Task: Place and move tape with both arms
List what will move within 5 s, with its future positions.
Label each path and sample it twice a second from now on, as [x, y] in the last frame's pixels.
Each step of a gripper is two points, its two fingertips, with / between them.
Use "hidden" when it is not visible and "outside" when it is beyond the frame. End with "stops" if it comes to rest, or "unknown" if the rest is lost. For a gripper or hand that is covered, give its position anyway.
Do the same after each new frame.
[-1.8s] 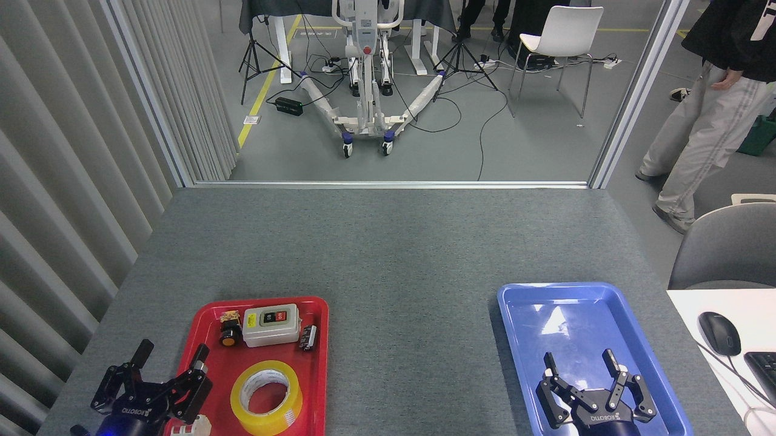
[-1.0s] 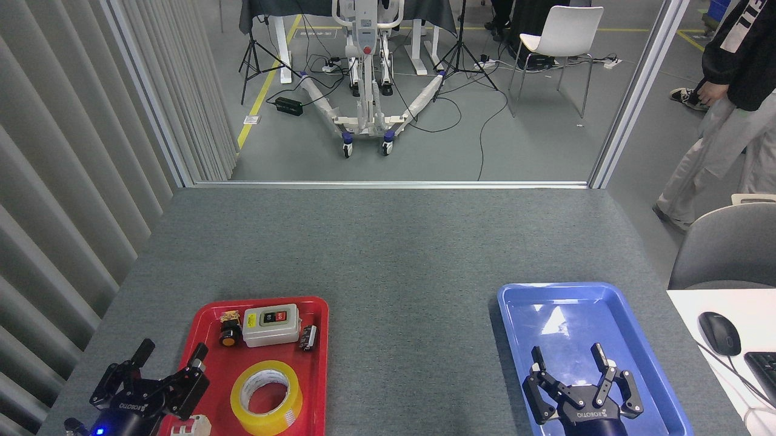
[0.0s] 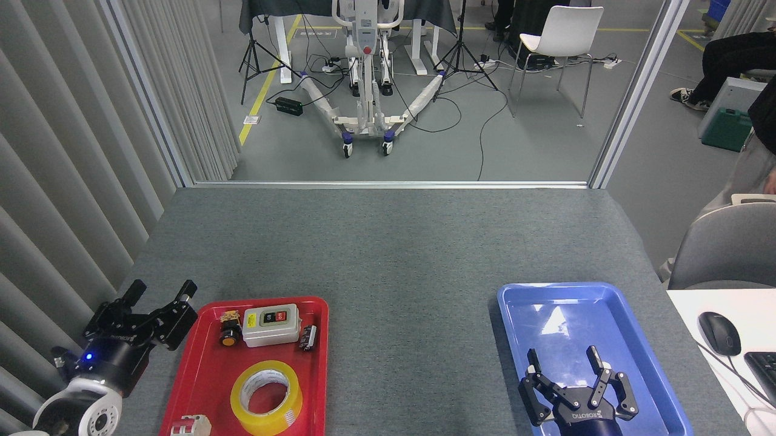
yellow tape roll: [266, 397] [266, 397] [266, 397] [266, 397] [266, 397] [266, 397] [266, 397] [265, 402] [265, 408] [293, 368] [360, 371]
robot's left gripper: [149, 278]/[195, 279] [208, 271]/[249, 277] [247, 304]/[270, 330] [238, 316]/[261, 344] [228, 341]/[257, 364] [221, 355]/[250, 378] [219, 372]/[247, 393] [238, 382]/[255, 395] [254, 399]/[254, 399] [280, 355]/[280, 355] [368, 362]/[368, 362]
robot's right gripper: [586, 347]/[532, 350] [587, 347]/[533, 351] [587, 348]/[532, 352] [586, 348]/[532, 351] [586, 347]/[531, 351] [585, 347]/[531, 351] [586, 348]/[532, 352] [585, 348]/[531, 352] [586, 348]/[531, 352] [585, 348]/[531, 352] [565, 346]/[513, 360]

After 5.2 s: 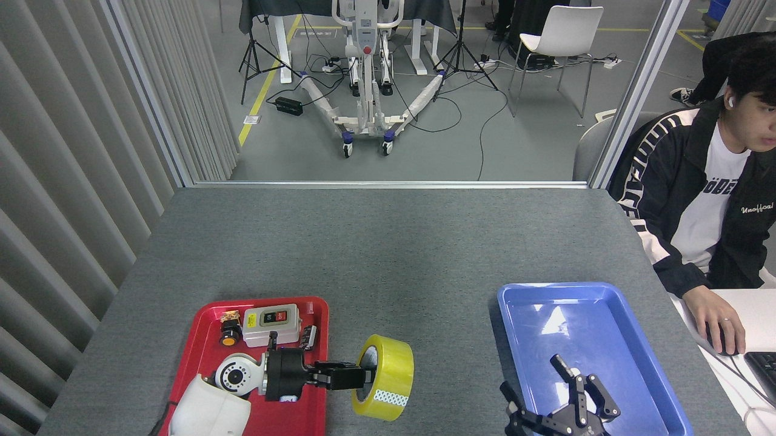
yellow tape roll: [383, 377] [397, 373] [427, 391] [434, 396] [444, 409] [503, 396] [578, 357] [607, 351] [604, 355] [604, 348] [606, 344]
robot's left gripper: [383, 371]/[383, 371] [398, 368]/[398, 368] [431, 385]/[431, 385] [437, 388]/[437, 388] [424, 386]/[433, 390] [386, 351]/[396, 356] [271, 315]/[304, 325] [236, 331]/[286, 339] [243, 352]/[291, 356] [239, 348]/[288, 352] [228, 344]/[278, 348]
robot's right gripper: [548, 360]/[502, 387] [530, 393]/[493, 433] [467, 400]/outside [417, 419]/outside [411, 432]/[411, 432] [462, 410]/[462, 410] [547, 348]/[547, 348] [577, 342]/[577, 342] [613, 362]/[566, 358] [623, 340]/[576, 338] [624, 328]/[580, 339]

